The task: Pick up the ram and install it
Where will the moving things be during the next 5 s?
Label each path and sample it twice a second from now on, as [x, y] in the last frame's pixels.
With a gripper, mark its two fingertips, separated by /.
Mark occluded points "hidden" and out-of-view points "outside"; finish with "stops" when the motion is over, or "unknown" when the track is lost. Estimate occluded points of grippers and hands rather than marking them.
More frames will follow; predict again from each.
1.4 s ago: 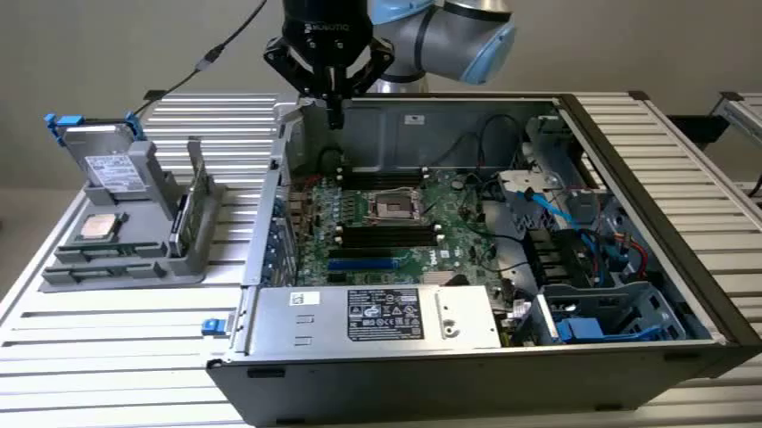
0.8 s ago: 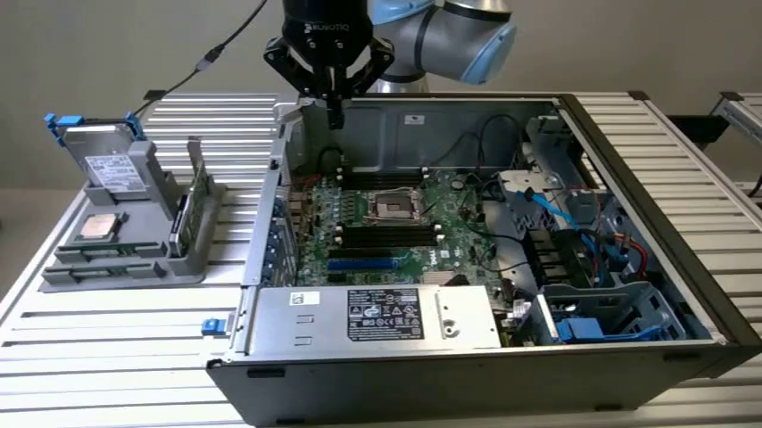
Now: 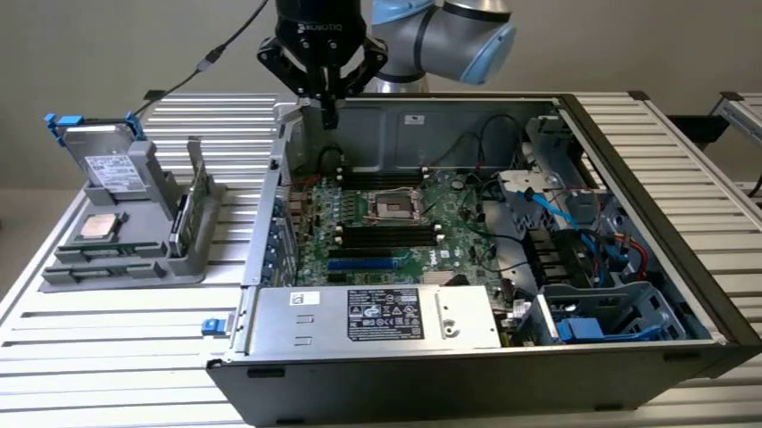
gripper: [329, 122]/[329, 122] [308, 124]/[308, 124] [289, 126]/[289, 126] [270, 129]/[269, 129] [251, 131]/[250, 131] [231, 131]/[230, 131] [209, 130]/[209, 130] [188, 130]/[188, 130] [168, 130]/[168, 130] [148, 129]/[148, 129] [128, 129]/[128, 129]

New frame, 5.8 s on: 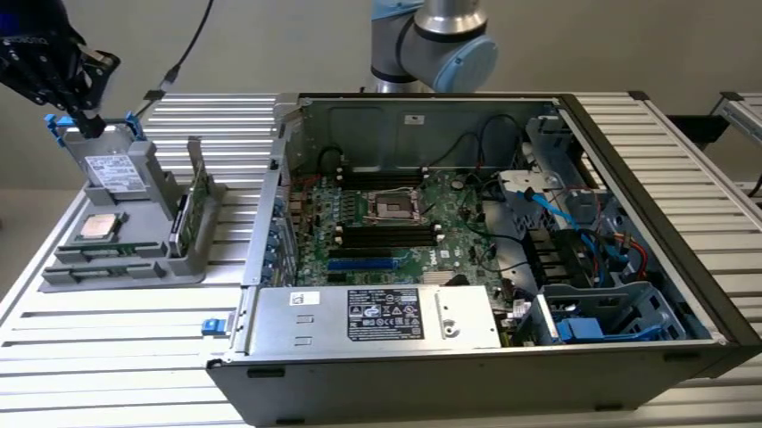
gripper: [94, 129]/[94, 129] [72, 129]/[72, 129] [69, 129]/[69, 129] [69, 129]/[69, 129] [69, 129]/[69, 129] [70, 128]/[70, 128] [69, 129]/[69, 129] stops

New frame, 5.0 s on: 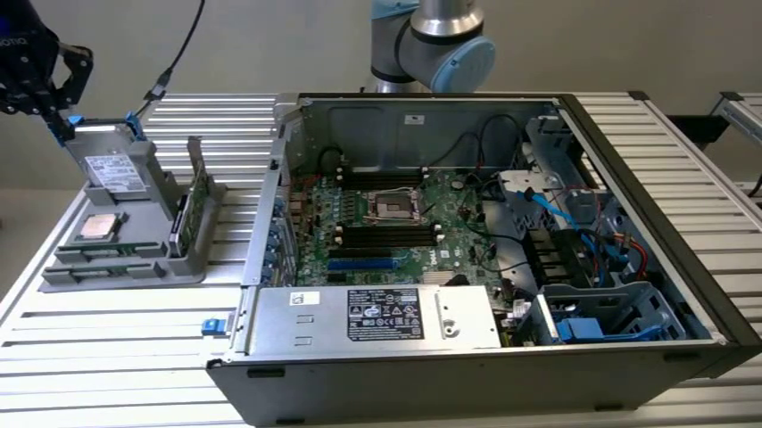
gripper: [66, 132]/[65, 132] [62, 136]/[62, 136] [60, 139]/[60, 139] [60, 142]/[60, 142] [61, 144]/[61, 144] [62, 146]/[62, 146] [63, 147]/[63, 147] [64, 149]/[64, 149] stops

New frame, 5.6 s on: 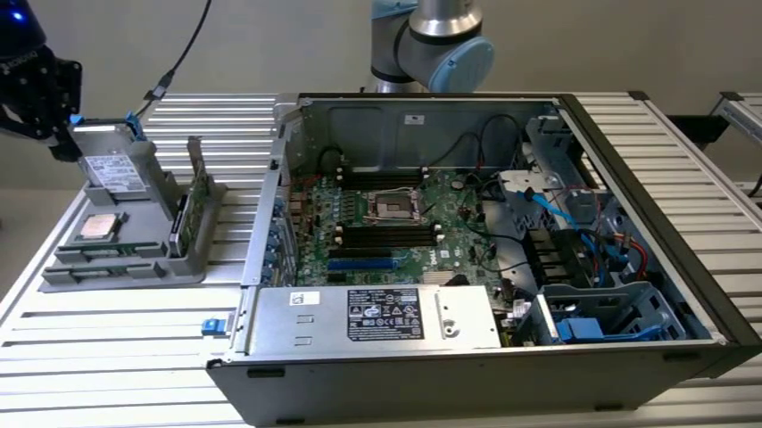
gripper: [68, 155]/[68, 155] [69, 156]/[69, 156] [71, 157]/[70, 157] [72, 159]/[72, 159] [71, 159]/[71, 159] [73, 156]/[69, 162] [67, 154]/[58, 167] [56, 162]/[46, 176] [53, 175]/[43, 189] [52, 187]/[42, 202] [52, 197]/[42, 213]

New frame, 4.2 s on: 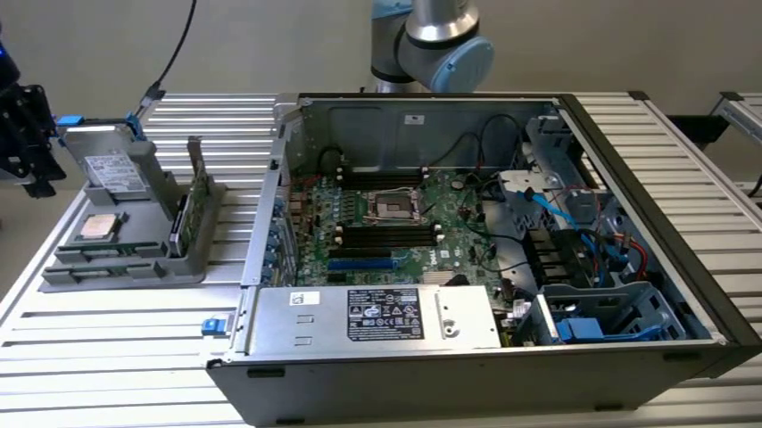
gripper: [52, 180]/[43, 194] [51, 191]/[42, 207] [52, 200]/[43, 216] [55, 209]/[46, 225] [63, 215]/[54, 231] [72, 220]/[64, 235] [76, 224]/[69, 240] [80, 229]/[73, 245] [84, 234]/[77, 250] [87, 239]/[81, 254] [91, 243]/[85, 259]

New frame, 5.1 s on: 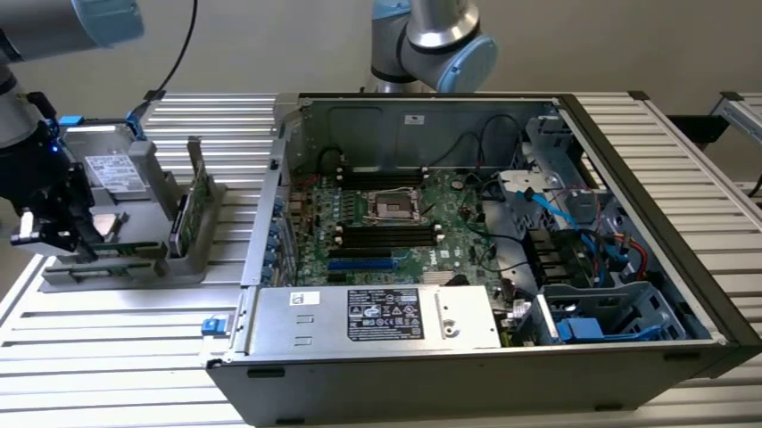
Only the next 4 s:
gripper: [92, 244]/[86, 260] [96, 248]/[91, 264] [100, 252]/[95, 268] [104, 256]/[99, 272] [106, 259]/[101, 274] [109, 263]/[104, 278] stops

